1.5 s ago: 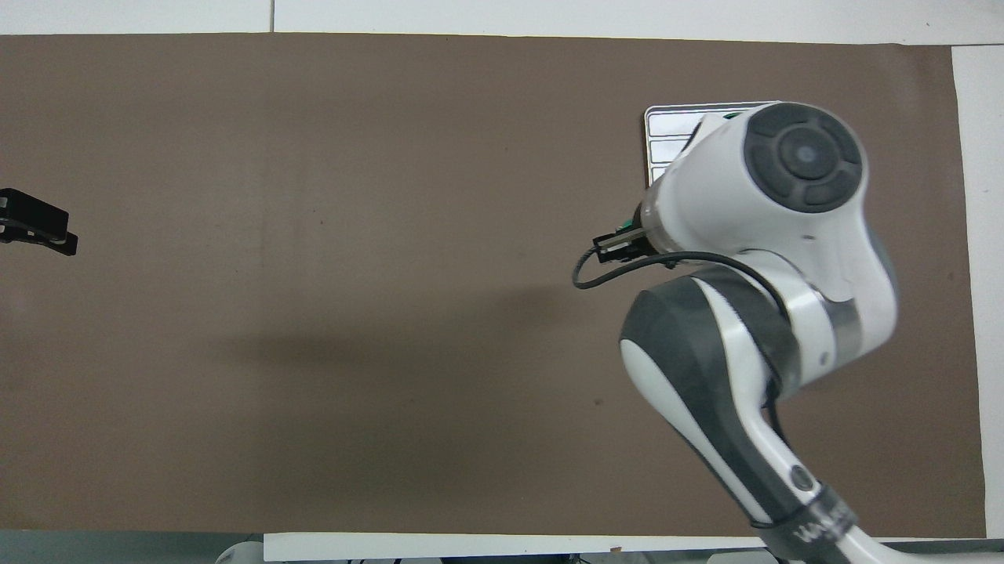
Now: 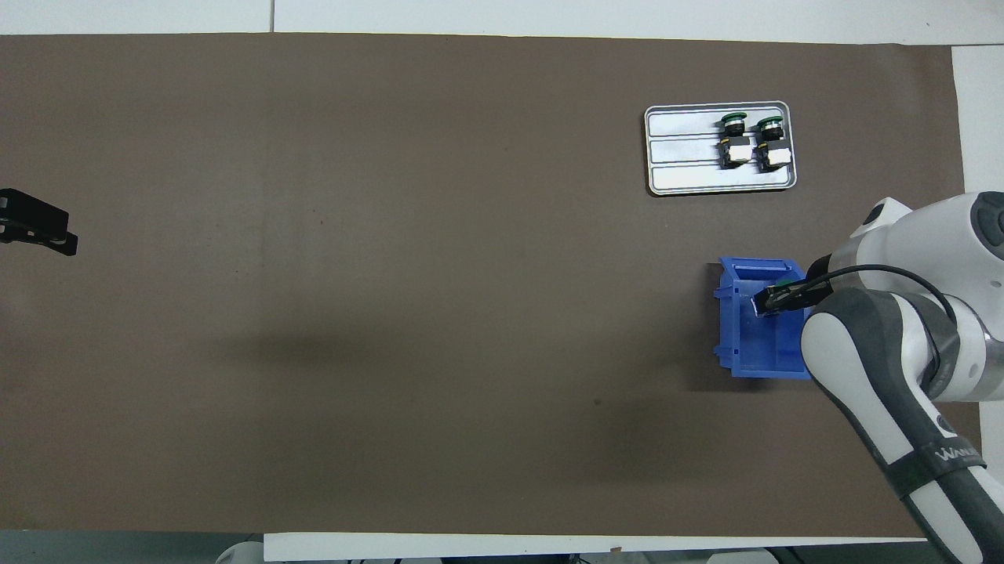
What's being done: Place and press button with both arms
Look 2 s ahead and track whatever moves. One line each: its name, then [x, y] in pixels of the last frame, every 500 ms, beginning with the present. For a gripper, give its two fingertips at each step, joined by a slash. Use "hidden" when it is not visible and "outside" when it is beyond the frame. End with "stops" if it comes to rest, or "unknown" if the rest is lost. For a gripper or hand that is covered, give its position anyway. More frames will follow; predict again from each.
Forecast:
robot's right gripper: [789, 303]/[767, 306] [803, 295]/[759, 301] [887, 257]/[816, 269] [979, 238]/[894, 251] [970, 217]/[880, 228]

